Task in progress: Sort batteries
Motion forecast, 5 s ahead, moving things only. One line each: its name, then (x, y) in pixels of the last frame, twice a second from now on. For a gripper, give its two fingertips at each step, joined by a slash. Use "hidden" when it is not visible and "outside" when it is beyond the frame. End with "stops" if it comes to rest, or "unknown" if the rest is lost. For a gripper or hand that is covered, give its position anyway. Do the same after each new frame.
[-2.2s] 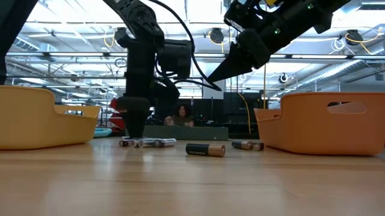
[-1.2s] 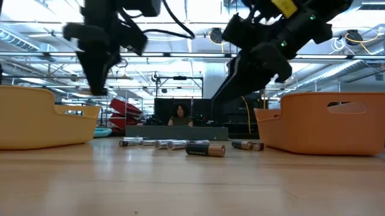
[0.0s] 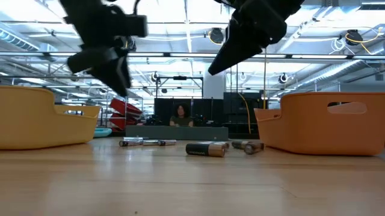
silver AA battery: (208, 146) (227, 148) (247, 149) (255, 149) (255, 149) (252, 149) (248, 148) (209, 110) (186, 43) (198, 20) (185, 21)
silver AA battery: (218, 146) (238, 148) (258, 150) (266, 151) (266, 151) (273, 151) (291, 152) (314, 153) (317, 153) stops
silver and black AA battery: (254, 148) (270, 149) (280, 151) (280, 151) (280, 151) (284, 151) (296, 151) (302, 151) stops
robot's left gripper: (131, 88)/(128, 96) (168, 78)/(168, 80) (173, 83)/(173, 82) (167, 85)/(167, 83) (164, 88)/(164, 87) (162, 91)/(161, 90) (160, 93)/(159, 93) (159, 92)/(159, 93) (179, 59)/(183, 58) (198, 42)/(204, 36) (206, 30)/(207, 29)
robot's right gripper: (209, 73)/(209, 72) (269, 80)/(258, 81) (294, 116)/(274, 112) (293, 142)/(262, 131) (258, 141)/(238, 134) (259, 154)/(239, 146) (254, 157)/(244, 154) (188, 92)/(187, 91) (183, 30)/(184, 30) (195, 10)/(195, 11) (195, 12)/(197, 17)

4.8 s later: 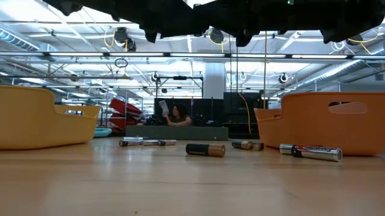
silver AA battery: (197, 20) (166, 23) (59, 61) hidden hidden hidden hidden hidden hidden hidden hidden
silver AA battery: (317, 153) (317, 153) (317, 153) (317, 153) (317, 153) (317, 153) (317, 153) (317, 153) (307, 153) (295, 153) (283, 153)
orange plastic basket: (322, 124) (322, 124) (322, 124) (322, 124) (322, 124) (322, 124) (322, 124) (322, 124) (320, 124) (317, 124) (314, 125)
robot's left gripper: (206, 27)/(208, 25) (186, 36)/(186, 35) (45, 80)/(45, 79) (45, 92)/(42, 85) (104, 96)/(103, 93) (159, 89)/(160, 91) (167, 82)/(168, 86) (170, 79)/(170, 84) (172, 78)/(172, 83) (170, 80)/(170, 84) (169, 81)/(168, 85)
robot's right gripper: (195, 11)/(196, 12) (197, 9)/(202, 20) (207, 30)/(209, 37) (207, 33)/(210, 39) (209, 42)/(210, 47) (269, 54)/(262, 63) (327, 111)/(310, 115) (361, 147)/(335, 141) (352, 152)/(332, 147) (351, 167)/(333, 161) (337, 152)/(317, 146)

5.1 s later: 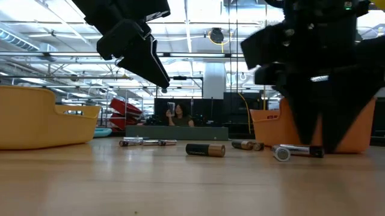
silver AA battery: (281, 153) (279, 153) (278, 153) (279, 152) (277, 152) (223, 83) (188, 41) (185, 36) (174, 36) (118, 49) (63, 61)
robot's left gripper: (169, 81)/(168, 85) (165, 84)/(164, 87) (160, 87)/(158, 90) (151, 91)/(148, 95) (147, 93)/(145, 97) (171, 88)/(171, 91) (196, 58)/(202, 56) (204, 45)/(205, 44) (201, 44)/(202, 43) (187, 43)/(188, 41) (66, 80)/(65, 77)
robot's right gripper: (328, 152)/(308, 145) (293, 149)/(275, 142) (284, 152)/(266, 146) (276, 162)/(266, 159) (266, 167)/(263, 166) (197, 59)/(197, 59) (182, 29)/(183, 30) (185, 28)/(186, 29) (182, 24)/(189, 30) (199, 33)/(204, 38) (189, 72)/(193, 73)

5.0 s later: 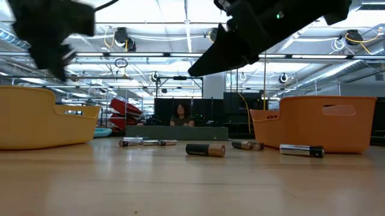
small silver battery: (133, 140) (133, 140) (133, 140) (133, 140) (133, 140) (133, 140) (132, 137) (119, 109) (84, 47) hidden hidden
robot's left gripper: (66, 80)/(65, 77) (20, 96)/(21, 93) (38, 99)/(37, 93) (95, 108)/(98, 108) (133, 113)/(134, 113) (134, 135)/(135, 137) (134, 143)/(134, 146) (134, 101)/(134, 102) (54, 52)/(54, 51) (33, 63)/(28, 64) (106, 85)/(106, 85)
robot's right gripper: (189, 72)/(193, 73) (188, 86)/(191, 84) (189, 83)/(192, 82) (190, 81)/(193, 80) (189, 82)/(192, 81) (190, 85)/(193, 84) (192, 87)/(194, 85) (191, 87)/(194, 86) (190, 89)/(194, 88) stops

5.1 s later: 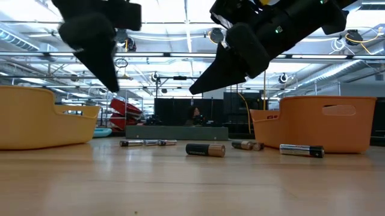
silver and black AA battery: (302, 151) (302, 151) (302, 151) (304, 150) (306, 150) (306, 150) (306, 150) (307, 150) (312, 150) stops
robot's left gripper: (117, 90)/(117, 92) (144, 90)/(144, 94) (140, 99)/(140, 104) (143, 102)/(143, 106) (142, 105)/(142, 109) (141, 107)/(141, 111) (141, 107)/(141, 111) (140, 108)/(140, 112) stops
robot's right gripper: (190, 89)/(194, 88) (226, 83)/(225, 86) (284, 107)/(272, 108) (326, 137)/(286, 131) (322, 157)/(279, 148) (329, 154)/(287, 146) (321, 143)/(269, 132) (348, 160)/(288, 148) (338, 150)/(282, 140) (333, 147)/(283, 139) (342, 156)/(289, 148)

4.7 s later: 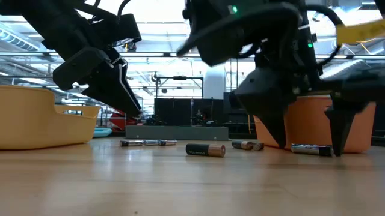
silver and black AA battery: (312, 150) (312, 150) (312, 150) (312, 150) (288, 128) (286, 98) (282, 74) (266, 74) (250, 74) (250, 91) hidden
robot's left gripper: (140, 110)/(139, 114) (140, 110)/(138, 114) (139, 110)/(138, 114) (139, 110)/(138, 114) (139, 110)/(138, 114) (136, 111)/(135, 115) (136, 112)/(134, 116) (140, 112)/(139, 117) (145, 103)/(145, 110) (154, 95)/(155, 101) (170, 84)/(173, 88)
robot's right gripper: (340, 153)/(287, 145) (339, 154)/(293, 148) (331, 156)/(296, 151) (329, 156)/(297, 152) (306, 132)/(277, 129) (276, 65)/(260, 65) (305, 81)/(288, 78) (300, 75)/(286, 69) (253, 72)/(250, 65) (228, 76)/(229, 74) (281, 94)/(276, 96)

